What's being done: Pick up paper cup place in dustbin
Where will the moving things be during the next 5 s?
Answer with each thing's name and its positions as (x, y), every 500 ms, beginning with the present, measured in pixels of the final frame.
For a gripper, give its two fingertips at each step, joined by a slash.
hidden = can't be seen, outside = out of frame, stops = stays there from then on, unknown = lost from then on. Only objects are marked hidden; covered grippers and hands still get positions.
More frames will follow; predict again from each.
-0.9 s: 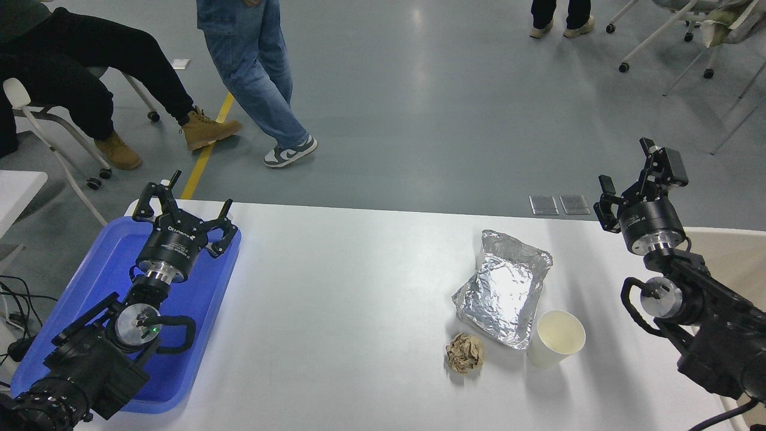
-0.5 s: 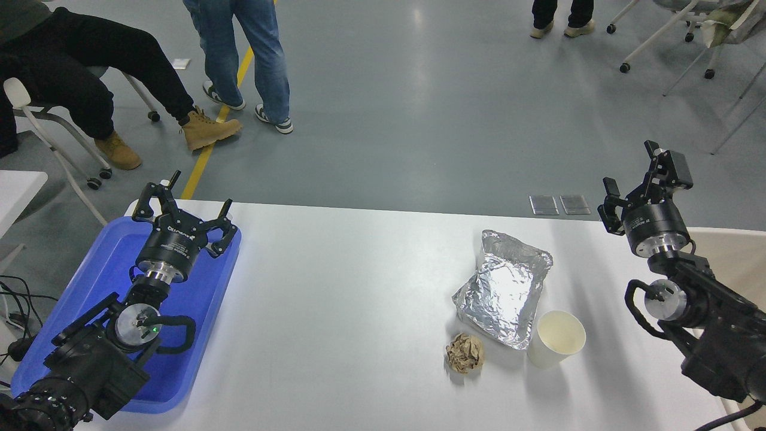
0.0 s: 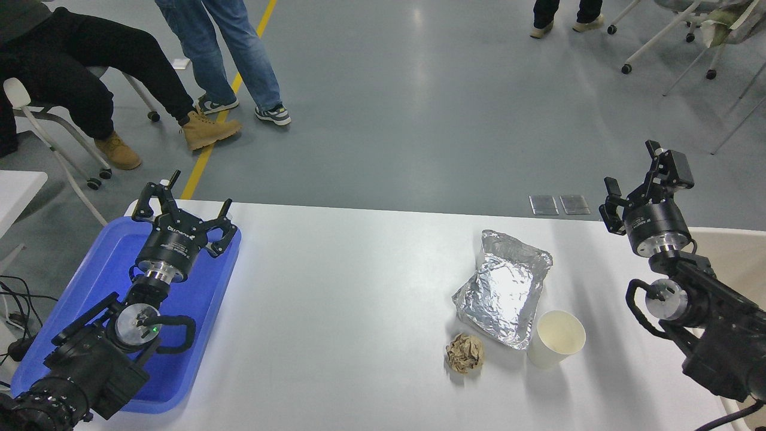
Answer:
robot's right gripper: (646, 143)/(608, 177) (645, 141)/(608, 175) (644, 130)/(606, 165) (629, 114)/(602, 153) (585, 144)/(603, 179) (608, 166)/(652, 188) (585, 215)/(637, 228) (579, 273)/(632, 279) (581, 314)/(634, 319) (572, 340)/(621, 344) (591, 344)/(594, 344)

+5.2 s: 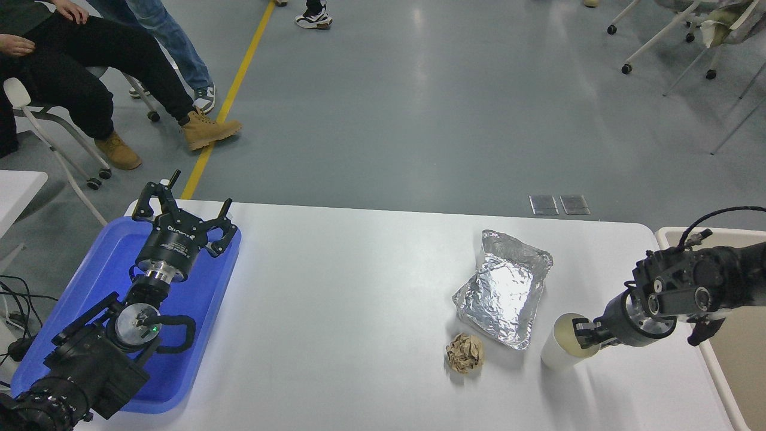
white paper cup: (569, 341) (571, 326) (592, 272) (613, 214) (627, 169) (658, 144) (725, 138) hidden hidden hidden (747, 348)
robot's right gripper: (592, 343)/(592, 343) (588, 328)/(588, 328) (610, 274)/(610, 274) (635, 208)/(635, 208) (647, 174)/(647, 174) (687, 145)/(687, 145) outside outside outside outside outside

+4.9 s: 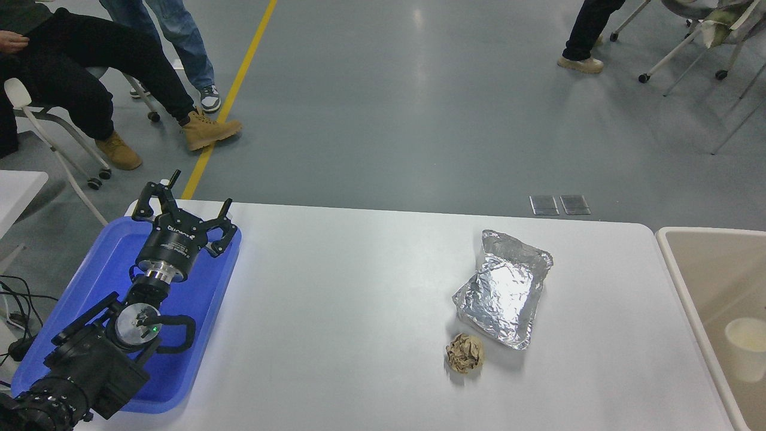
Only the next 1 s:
robot's right gripper: outside outside (660, 147)/(703, 174)

